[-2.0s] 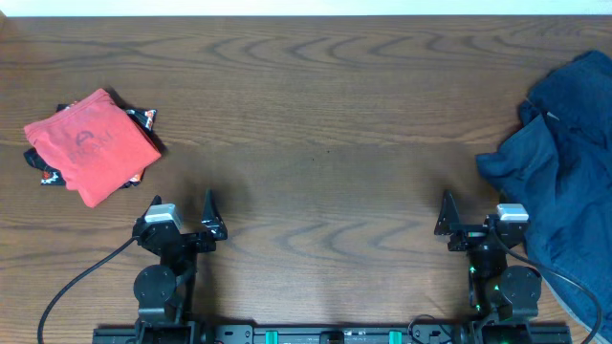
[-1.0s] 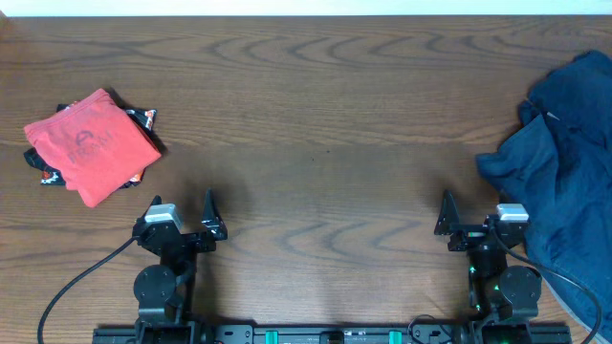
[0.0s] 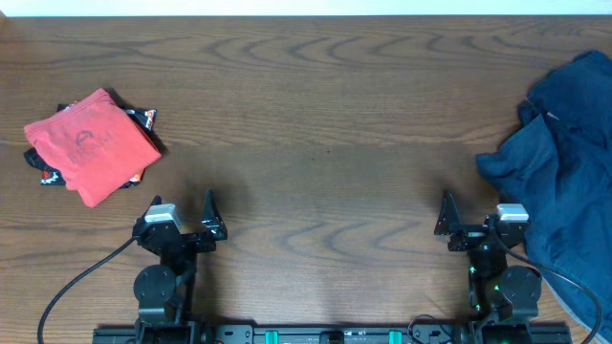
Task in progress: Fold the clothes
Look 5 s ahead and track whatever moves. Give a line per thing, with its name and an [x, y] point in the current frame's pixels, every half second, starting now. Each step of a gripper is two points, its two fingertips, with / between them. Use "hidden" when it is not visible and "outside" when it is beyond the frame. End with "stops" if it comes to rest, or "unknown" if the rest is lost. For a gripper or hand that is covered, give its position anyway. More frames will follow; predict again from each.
navy blue shorts: [564, 158] [564, 158] [564, 158] [564, 158] [564, 158] [558, 152] [551, 144] [535, 137] [485, 130] [445, 124] [445, 124]
dark blue garment: [578, 234] [578, 234] [578, 234] [578, 234] [578, 234] [570, 228] [560, 221] [551, 212] [542, 197] [535, 184] [535, 184]
robot's left gripper: [161, 196]/[210, 191] [161, 196]/[210, 191] [164, 196]/[212, 192] [162, 203]/[211, 195] [168, 201]/[216, 191] [171, 201]/[219, 192] [171, 201]/[219, 192] [170, 200]/[219, 191] [169, 191]/[218, 182] [172, 187]/[219, 176] [256, 190]/[292, 179]
robot's right gripper: [446, 191]/[498, 191] [446, 191]/[498, 191] [442, 192]/[492, 192] [453, 185]/[505, 192] [467, 172]/[519, 178] [489, 202]/[534, 207] [515, 200]/[515, 200] [513, 95]/[513, 95] [359, 43]/[378, 38] [422, 121]/[473, 128] [506, 159]/[558, 183]

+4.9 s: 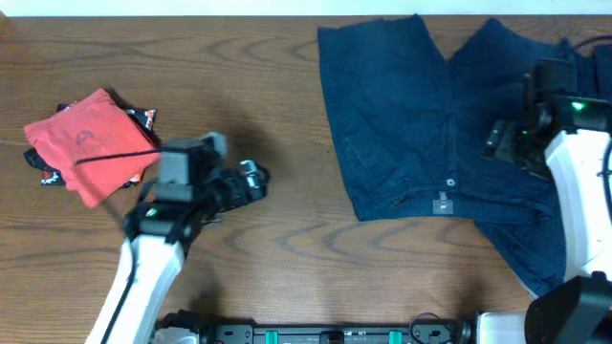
navy blue shorts: [445, 124] [445, 124] [437, 122] [369, 120] [295, 122] [287, 124] [287, 133] [287, 147] [287, 150] [287, 150] [302, 157]
robot's left gripper: [236, 185]/[273, 174] [326, 204]/[359, 193] [368, 209]/[370, 209] [244, 118]/[245, 117] [228, 195]/[258, 165] [234, 251]/[269, 221] [247, 226]/[252, 220] [240, 253]/[244, 250] [240, 254]/[244, 251] [241, 251]/[242, 250] [248, 237]/[249, 237]
robot's right gripper: [500, 155]/[552, 178] [507, 162]/[558, 188] [507, 164]/[558, 190] [506, 164]/[557, 190] [485, 161]/[535, 183] [482, 159]/[531, 180] [460, 155]/[504, 175] [398, 192]/[429, 209] [404, 204]/[430, 226] [423, 207]/[423, 207] [465, 188]/[465, 188]

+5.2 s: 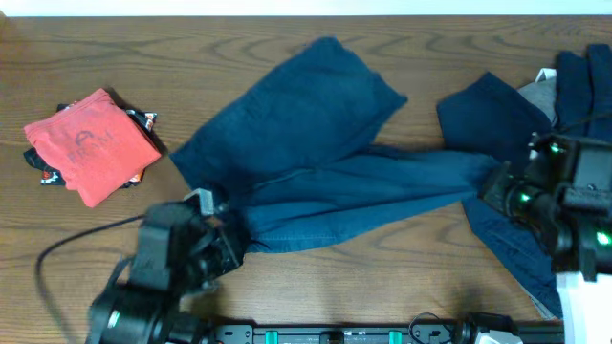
navy blue shorts: [310, 161] [325, 170] [311, 172] [305, 173] [300, 174] [318, 176] [328, 177] [324, 179] [310, 179] [296, 179] [291, 179]
robot's left gripper: [246, 235]/[247, 234] [229, 224]/[230, 223] [209, 194]/[210, 193] [178, 183]/[194, 154] [177, 235]/[203, 195] [200, 213]/[227, 182] [238, 193]/[242, 189] [226, 185]/[227, 184] [223, 164]/[224, 163] stops
robot's right gripper: [488, 180]/[488, 180] [464, 109]/[464, 109] [390, 86]/[390, 86] [352, 96]/[372, 95] [386, 153]/[405, 155] [414, 170]/[436, 175] [413, 172]/[436, 177] [386, 133]/[395, 133] [284, 203]/[291, 200] [282, 194]/[297, 186] [380, 172]/[384, 171]

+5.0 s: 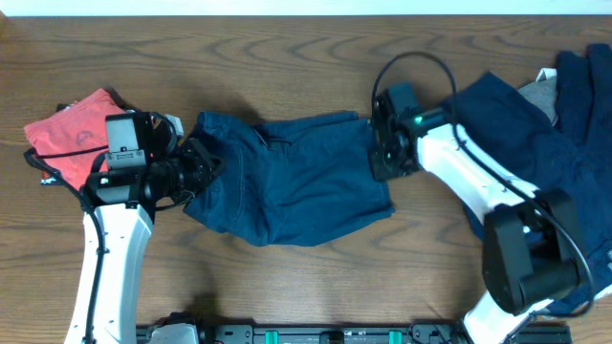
navy blue shorts: [291, 179] [307, 170] [311, 172] [314, 178] [318, 185] [322, 191] [325, 190] [327, 189] [330, 188] [249, 169] [168, 150]
robot's left gripper: [223, 162]/[224, 161] [274, 139]/[275, 138] [308, 145]/[314, 139] [290, 103]/[303, 94] [280, 132]/[294, 126] [270, 200]/[284, 194] [266, 201]/[301, 187] [255, 147]/[292, 150] [288, 176]/[296, 176] [247, 137]/[248, 137] [73, 113]/[75, 112]
robot's right gripper: [380, 172]/[384, 171] [364, 192]/[367, 191] [355, 201]/[361, 199] [403, 131]/[415, 131] [346, 182]/[356, 181] [354, 221]/[365, 221] [387, 155]/[403, 156] [386, 169]/[404, 170] [386, 170]/[405, 171] [402, 165]/[421, 167] [416, 154]/[436, 157]

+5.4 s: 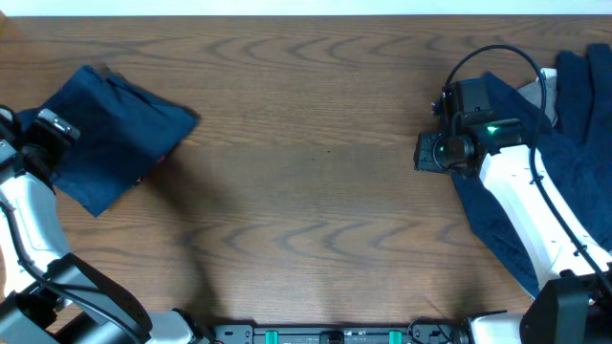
robot's left gripper: [33, 157]/[64, 121] [120, 113]/[154, 90] [209, 194]/[250, 182] [194, 196]/[243, 193] [170, 207]/[224, 208] [170, 216]/[224, 216] [171, 216]/[224, 217] [170, 216]/[224, 217] [170, 216]/[224, 217] [170, 216]/[224, 217] [161, 219]/[210, 211]
robot's right gripper: [416, 156]/[437, 159] [407, 148]/[441, 153] [457, 178]/[496, 195] [468, 169]/[516, 187] [470, 223]/[521, 242] [466, 238]/[517, 257] [460, 200]/[515, 203] [444, 192]/[498, 190] stops

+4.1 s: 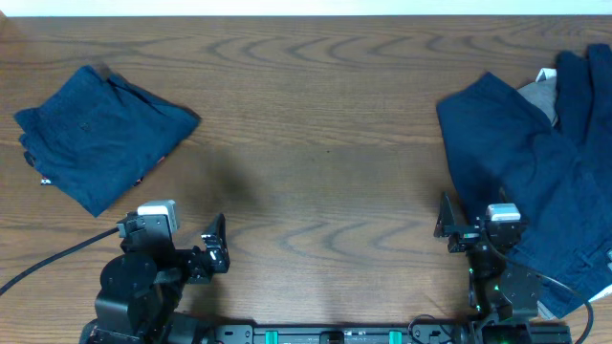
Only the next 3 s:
robot's left gripper: [170, 216]/[224, 217] [170, 221]/[223, 221] [164, 212]/[212, 205] [166, 195]/[215, 192] stops

